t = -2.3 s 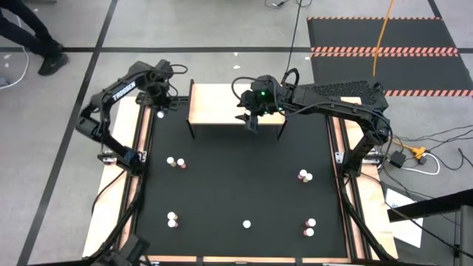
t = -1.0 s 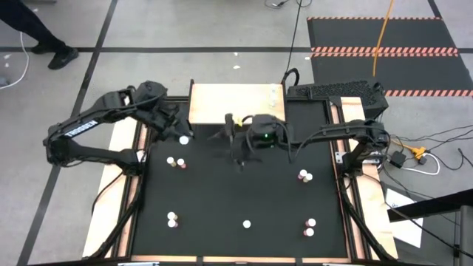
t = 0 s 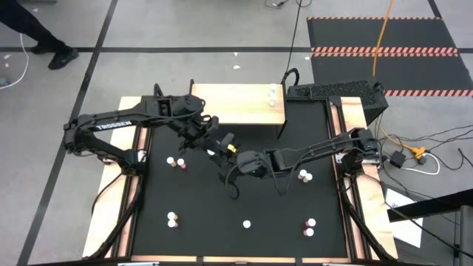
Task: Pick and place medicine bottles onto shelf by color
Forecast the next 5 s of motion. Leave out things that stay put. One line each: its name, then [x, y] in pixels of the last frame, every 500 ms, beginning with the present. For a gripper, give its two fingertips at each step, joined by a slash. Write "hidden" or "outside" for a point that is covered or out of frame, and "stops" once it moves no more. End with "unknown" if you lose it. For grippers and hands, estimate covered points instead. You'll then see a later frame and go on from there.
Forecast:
white-capped bottle of blue pills: [212, 153] [213, 152] [214, 150] [219, 145] [242, 128] [270, 111] stops
left gripper: [209, 154]/[215, 149] [209, 153]/[216, 147] [209, 151]/[216, 145] [213, 140]/[221, 134] [219, 120]/[226, 116] [221, 110]/[222, 105] [223, 105]/[217, 98] stops
right gripper: [209, 159]/[215, 148] [210, 157]/[216, 147] [211, 154]/[216, 147] [216, 149]/[221, 142] [238, 130]/[241, 123] [264, 111]/[267, 104] [269, 109]/[273, 102] [268, 109]/[271, 102] [267, 109]/[272, 101] [267, 109]/[273, 99] [269, 112]/[275, 102]

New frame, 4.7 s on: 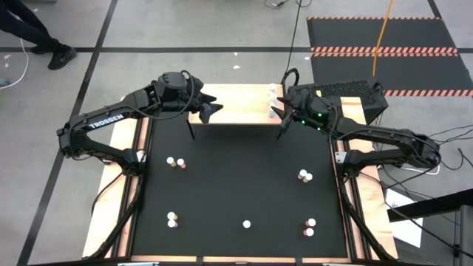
left gripper: [223, 106]/[217, 98] [225, 103]/[220, 94] [228, 111]/[224, 102] [223, 120]/[225, 117] [223, 141]/[221, 130] [222, 147]/[220, 134] [225, 149]/[223, 136] [226, 147]/[224, 134] stops
right gripper: [271, 106]/[276, 98] [268, 116]/[273, 105] [252, 170]/[252, 158] [276, 203]/[272, 188] [303, 208]/[303, 190] [306, 196]/[311, 177] [305, 187]/[306, 171] [304, 185]/[305, 171] [304, 183]/[305, 172] [305, 183]/[304, 174] [304, 184]/[302, 177]

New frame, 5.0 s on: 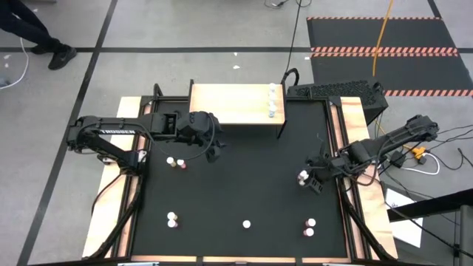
white-capped bottle of yellow pills: [304, 180] [288, 174] hidden hidden hidden hidden hidden hidden hidden [259, 90] [259, 90]
left gripper: [227, 145]/[224, 132] [229, 143]/[225, 131] [224, 140]/[223, 130] [217, 133]/[219, 127] [218, 118]/[215, 110] [220, 114]/[213, 103] [220, 114]/[213, 103] [220, 114]/[213, 103] [220, 114]/[213, 103] [220, 114]/[214, 103] [225, 115]/[219, 104]
right gripper: [304, 184]/[302, 177] [289, 178]/[286, 171] [266, 151]/[263, 143] [247, 106]/[245, 99] [259, 88]/[255, 83] [263, 91]/[256, 87] [263, 91]/[256, 86] [264, 91]/[256, 85] [264, 91]/[256, 84] [261, 80]/[262, 69] [259, 88]/[261, 75]

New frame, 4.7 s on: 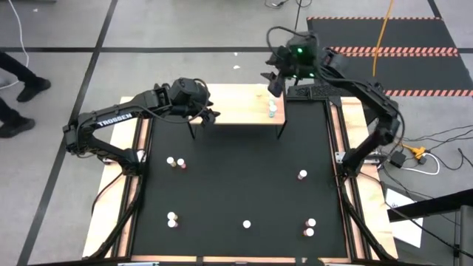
left gripper: [221, 114]/[214, 103] [228, 116]/[222, 104] [225, 126]/[228, 115] [234, 143]/[228, 129] [228, 161]/[224, 146] [224, 163]/[218, 149] [209, 164]/[206, 150] [177, 166]/[177, 154] [172, 166]/[175, 155] stops
right gripper: [260, 74]/[265, 62] [258, 97]/[257, 84] [265, 139]/[265, 124] [271, 177]/[273, 167] [297, 216]/[295, 197] [291, 218]/[297, 199] [268, 206]/[273, 186] [239, 192]/[245, 172] [234, 192]/[241, 171] stops

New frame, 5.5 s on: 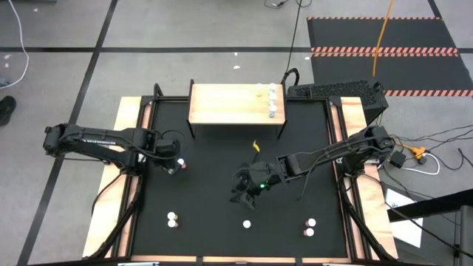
white-capped bottle of yellow pills: hidden hidden [205, 160] [206, 158] [207, 157] [207, 157] [207, 156] [209, 145] [212, 145] [220, 141] [220, 138]
left gripper: [170, 163]/[176, 157] [185, 161]/[190, 155] [200, 160]/[205, 153] [201, 158]/[205, 152] [201, 158]/[206, 151] [199, 159]/[205, 151] [195, 158]/[204, 149] [204, 159]/[203, 143] [220, 161]/[217, 142] [222, 151]/[220, 137] [225, 149]/[221, 135]
right gripper: [231, 192]/[236, 174] [218, 180]/[222, 165] [205, 168]/[208, 155] [204, 165]/[207, 154] [203, 162]/[206, 153] [203, 161]/[207, 154] [204, 159]/[207, 152] [208, 148]/[210, 139] [211, 149]/[214, 139] [218, 145]/[220, 135] [218, 142]/[220, 133]

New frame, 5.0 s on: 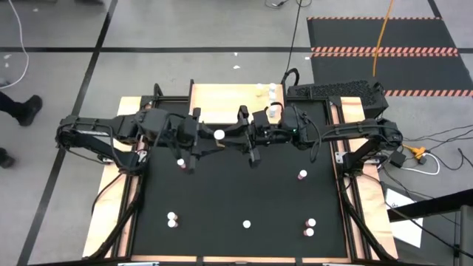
white-capped bottle of yellow pills: [220, 138] [220, 137] [220, 135] [222, 134] [222, 134] [221, 134] [220, 135] [220, 135] [220, 134] [221, 128] [229, 115]
left gripper: [225, 149]/[221, 135] [225, 147]/[221, 135] [223, 144]/[221, 136] [221, 143]/[220, 134] [221, 141]/[219, 133] [220, 142]/[218, 133] [220, 143]/[218, 134] [220, 143]/[218, 134] [220, 142]/[217, 133] [217, 140]/[214, 128] [211, 142]/[211, 124]
right gripper: [218, 142]/[220, 133] [218, 140]/[220, 132] [218, 140]/[220, 129] [236, 137]/[234, 126] [229, 139]/[224, 125] [223, 140]/[217, 125] [224, 138]/[217, 127] [223, 138]/[219, 129] [223, 137]/[220, 129] [224, 130]/[222, 122] [228, 117]/[230, 108]

